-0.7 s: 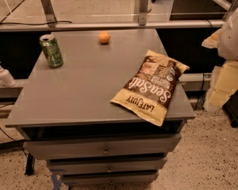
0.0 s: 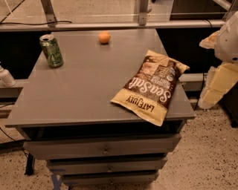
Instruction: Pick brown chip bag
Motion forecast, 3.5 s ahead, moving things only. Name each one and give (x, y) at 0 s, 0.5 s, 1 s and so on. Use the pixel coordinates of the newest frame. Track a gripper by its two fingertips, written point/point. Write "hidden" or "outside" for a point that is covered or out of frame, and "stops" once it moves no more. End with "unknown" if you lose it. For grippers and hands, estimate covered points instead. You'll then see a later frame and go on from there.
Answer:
brown chip bag: (151, 86) (151, 86) (151, 86) (151, 86) (151, 83) (151, 79) (151, 75) (140, 57)
robot gripper: (202, 106)/(200, 45) (186, 95)/(190, 43) (174, 85)/(181, 40) (164, 82)/(170, 47) (160, 76)/(163, 51) (158, 68)/(160, 53) (156, 60)/(156, 55) (149, 39)/(149, 35)

